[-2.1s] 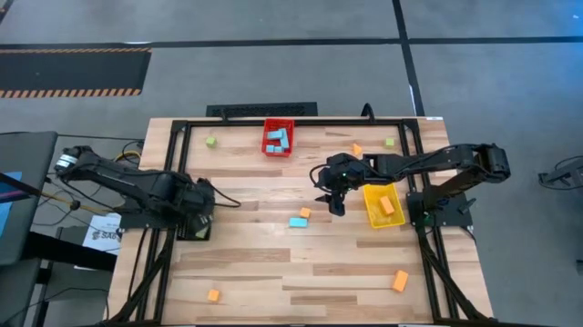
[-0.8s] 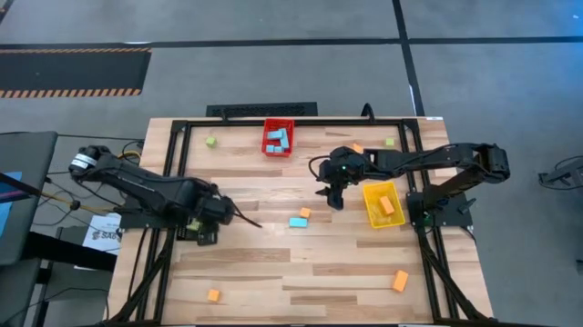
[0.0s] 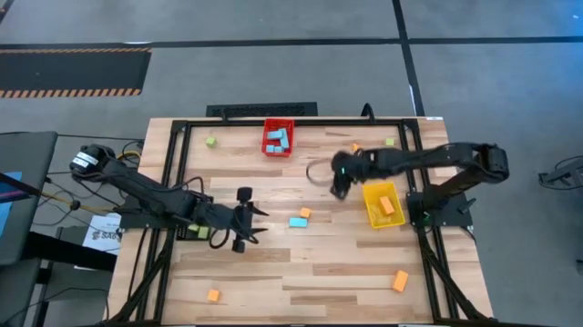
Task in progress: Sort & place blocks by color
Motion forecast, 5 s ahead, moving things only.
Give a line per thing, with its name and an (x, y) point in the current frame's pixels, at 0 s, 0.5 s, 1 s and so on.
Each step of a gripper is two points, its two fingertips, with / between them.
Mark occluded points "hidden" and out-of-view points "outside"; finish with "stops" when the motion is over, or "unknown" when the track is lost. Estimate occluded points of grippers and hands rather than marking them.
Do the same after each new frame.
orange cube: (357, 150) hidden (358, 153) hidden hidden hidden hidden hidden hidden hidden (373, 204)
robot's left gripper: (269, 216)/(268, 228) (272, 209)/(271, 221) (272, 206)/(271, 218) (273, 205)/(272, 217) (273, 205)/(272, 217) (273, 207)/(272, 218) (272, 208)/(270, 220) (273, 202)/(271, 213) (273, 200)/(272, 211) (273, 203)/(272, 215) (289, 213)/(288, 224)
robot's right gripper: (334, 182)/(342, 172) (352, 146)/(363, 140) (351, 154)/(361, 148) (354, 155)/(364, 149) (356, 159)/(365, 152) (356, 159)/(362, 155) (354, 164)/(359, 159) (371, 193)/(376, 189) (379, 200)/(385, 195) (377, 202)/(386, 192) (365, 197)/(375, 186)

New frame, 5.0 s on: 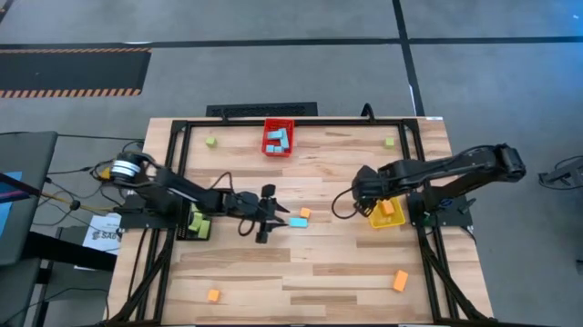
long blue block: (298, 223) (298, 223) (298, 223) (298, 222) (295, 206) (275, 148) (277, 139) stops
robot's left gripper: (289, 213)/(288, 224) (297, 217)/(296, 227) (294, 215)/(293, 230) (292, 218)/(292, 227) (294, 211)/(293, 218) (264, 145)/(268, 150) (269, 132)/(273, 137) (260, 125)/(269, 138) (210, 128)/(226, 136) (205, 136)/(221, 142) (205, 138)/(219, 143)
robot's right gripper: (365, 197)/(375, 186) (365, 198)/(374, 186) (364, 198)/(374, 186) (364, 198)/(373, 186) (364, 198)/(373, 187) (354, 195)/(362, 184) (356, 183)/(365, 172) (356, 182)/(366, 171) (353, 185)/(362, 173) stops

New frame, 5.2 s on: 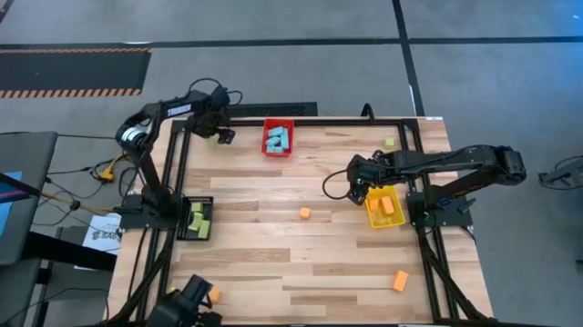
green cube: (212, 141) (214, 140) (215, 139) hidden hidden hidden (207, 209) stops
robot's left gripper: (206, 139)/(220, 144) (204, 142)/(215, 147) (210, 142)/(215, 144) (208, 157)/(212, 160) (199, 203)/(203, 206) (198, 207)/(203, 214) (219, 193)/(222, 205) (296, 198)/(293, 213) (311, 201)/(308, 220) (309, 207)/(306, 223) (306, 208)/(305, 213)

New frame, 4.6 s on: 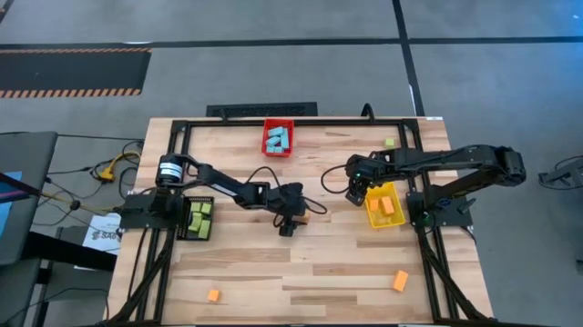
orange cube: (305, 213) (297, 207) (291, 202) (290, 203) (290, 203) hidden hidden hidden hidden (378, 217) (378, 217)
robot's left gripper: (309, 208)/(306, 223) (302, 205)/(301, 211) (295, 200)/(293, 204) (295, 203)/(293, 207) (298, 203)/(296, 207) (297, 194)/(293, 206) (287, 173)/(288, 190) stops
robot's right gripper: (349, 188)/(357, 177) (340, 193)/(344, 179) (307, 212)/(302, 196) (291, 212)/(286, 196) (290, 212)/(284, 198) (302, 217)/(299, 209) (373, 211)/(375, 203) (381, 214)/(384, 205) (378, 230)/(385, 219) (393, 266)/(408, 261) (400, 284)/(416, 280)

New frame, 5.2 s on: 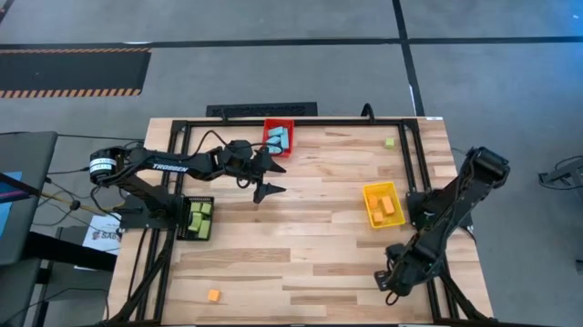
long orange block: hidden hidden (399, 279) (383, 251) hidden (382, 199) stops
robot's left gripper: (286, 173)/(285, 189) (286, 170)/(287, 186) (286, 168)/(287, 184) (285, 169)/(286, 184) (285, 170)/(286, 185) (284, 171)/(285, 185) (282, 172)/(284, 187) (275, 164)/(277, 180) (271, 172)/(273, 188) stops
robot's right gripper: (396, 289)/(411, 285) (392, 273)/(407, 270) (385, 268)/(390, 266) (371, 244)/(375, 240) (381, 193)/(386, 190) (379, 190)/(386, 186) (375, 193)/(385, 187) (368, 155)/(380, 150) (380, 141)/(392, 138) (381, 148)/(394, 144) (370, 149)/(381, 144)

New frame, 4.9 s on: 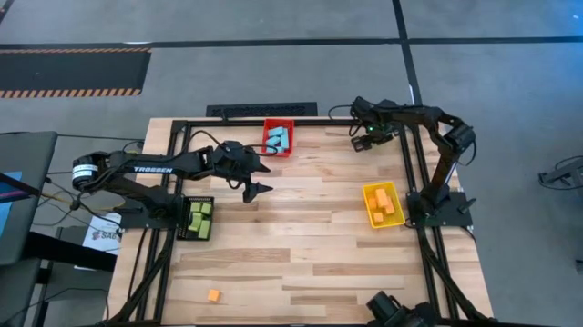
robot's left gripper: (270, 172)/(272, 189) (270, 172)/(272, 188) (269, 169)/(271, 186) (267, 165)/(269, 181) (258, 156)/(261, 173) (255, 155)/(258, 172) (254, 157)/(258, 175) (253, 151)/(258, 168) stops
robot's right gripper: (371, 149)/(382, 144) (370, 149)/(381, 144) (367, 151)/(378, 145) (364, 154)/(374, 147) (358, 146)/(369, 139) (358, 140)/(370, 135) (361, 140)/(372, 136) (358, 142)/(368, 137) (346, 150)/(356, 144) (345, 150)/(352, 141) (353, 147)/(361, 139)

